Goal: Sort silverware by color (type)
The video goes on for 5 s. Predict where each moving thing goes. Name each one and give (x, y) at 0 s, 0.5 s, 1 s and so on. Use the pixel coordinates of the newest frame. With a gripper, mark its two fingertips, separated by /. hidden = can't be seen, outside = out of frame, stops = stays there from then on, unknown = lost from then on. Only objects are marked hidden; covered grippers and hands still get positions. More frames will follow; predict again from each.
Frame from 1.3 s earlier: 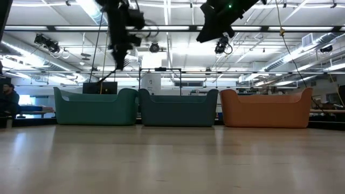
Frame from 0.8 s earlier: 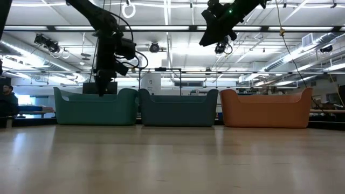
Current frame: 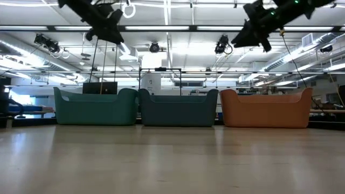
robot's left gripper: (121, 43)/(124, 41) (110, 60)/(112, 58) (107, 80)/(108, 79) (98, 99)/(99, 98) (96, 103)/(96, 102) (100, 73)/(100, 72) (96, 51)/(96, 50) (95, 39)/(94, 37) (90, 31)/(88, 28) stops
robot's right gripper: (230, 42)/(233, 46) (236, 57)/(237, 61) (245, 82)/(246, 85) (245, 83)/(246, 86) (245, 83)/(246, 86) (251, 51)/(251, 55) (270, 19)/(269, 23) (277, 4)/(274, 10) outside stops

